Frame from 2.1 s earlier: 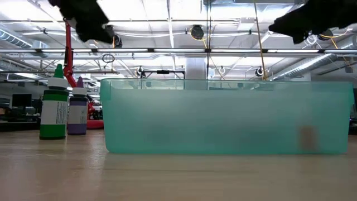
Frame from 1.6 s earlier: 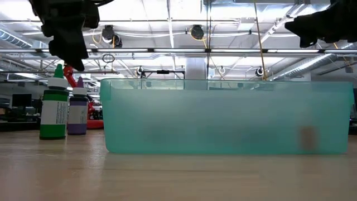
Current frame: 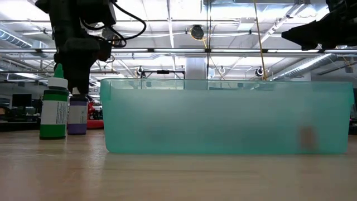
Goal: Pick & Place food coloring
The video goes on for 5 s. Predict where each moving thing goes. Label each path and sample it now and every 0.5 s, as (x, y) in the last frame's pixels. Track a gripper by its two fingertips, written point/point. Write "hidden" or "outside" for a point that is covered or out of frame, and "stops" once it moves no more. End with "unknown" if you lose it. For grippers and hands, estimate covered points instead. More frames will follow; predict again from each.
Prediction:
purple food coloring bottle: (78, 108) (78, 108) (78, 108) (78, 108) (81, 106) (100, 75) (142, 58) (174, 82) (198, 101) stops
robot's left gripper: (83, 101)/(89, 97) (80, 108)/(84, 106) (82, 103)/(86, 100) (83, 102)/(85, 100) (87, 101)/(88, 100) (104, 71)/(106, 67) (161, 11)/(161, 1) (202, 63)/(202, 59) (203, 82)/(204, 79) (202, 84)/(204, 76) (135, 57)/(133, 43)

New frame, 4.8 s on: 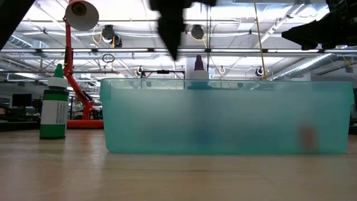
green food coloring bottle: (55, 104) (55, 104) (55, 104) (55, 104) (55, 104) (55, 104) (55, 104) (64, 94) (106, 45) (130, 53) (137, 89)
robot's left gripper: (175, 63)/(176, 49) (124, 42)/(122, 37) (75, 57)/(76, 54) (67, 77)/(68, 72) (61, 88)/(61, 85) (61, 92)/(60, 89) (61, 92)/(61, 89) (64, 91)/(63, 89) (107, 27)/(107, 19) (141, 37)/(139, 29) (137, 77)/(134, 75)

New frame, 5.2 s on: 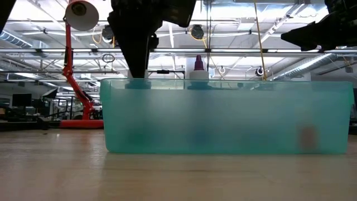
robot's left gripper: (138, 85)/(136, 82) (133, 57)/(129, 40) (28, 25)/(22, 1) outside outside outside outside outside outside outside outside

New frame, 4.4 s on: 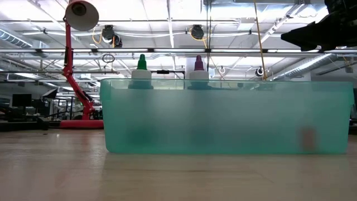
blue food coloring bottle: hidden hidden (73, 10) (122, 39) (167, 73) (151, 97) stops
robot's left gripper: outside outside (10, 11)/outside outside (165, 59)/(166, 53) (154, 72)/(155, 65) (78, 49)/(76, 35) outside outside outside outside

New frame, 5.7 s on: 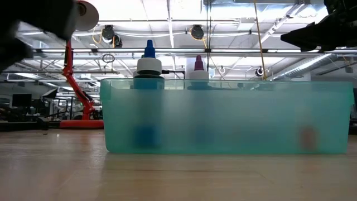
robot's left gripper: outside outside outside outside outside outside (9, 85)/outside outside outside outside outside
robot's right gripper: (285, 34)/(281, 36) (285, 34)/(281, 36) (285, 34)/(281, 36) (285, 34)/(281, 36) (285, 34)/(281, 36) (285, 34)/(281, 36) (285, 34)/(281, 36) (285, 35)/(281, 35) (295, 18)/(289, 15) outside (277, 2)/(273, 6)

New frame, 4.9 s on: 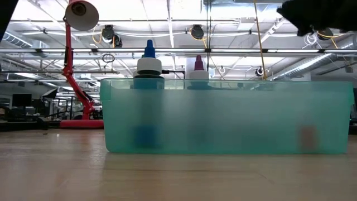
black food coloring bottle: hidden hidden hidden hidden hidden (239, 36) (245, 54) (239, 41) (234, 35) (230, 34) (225, 31)
robot's left gripper: outside outside outside outside outside (206, 4)/outside (217, 13)/(215, 3) (223, 32)/(223, 24) (218, 39)/(219, 32) (220, 35)/(220, 27) (218, 37)/(218, 33)
robot's right gripper: (280, 8)/(277, 12) (241, 1)/(242, 5) outside/(225, 2) outside/(227, 1) (225, 16)/(225, 17) (243, 30)/(241, 32) (266, 62)/(262, 63) (258, 41)/(255, 43) (254, 40)/(251, 42) (248, 35)/(245, 37) (242, 28)/(239, 31)

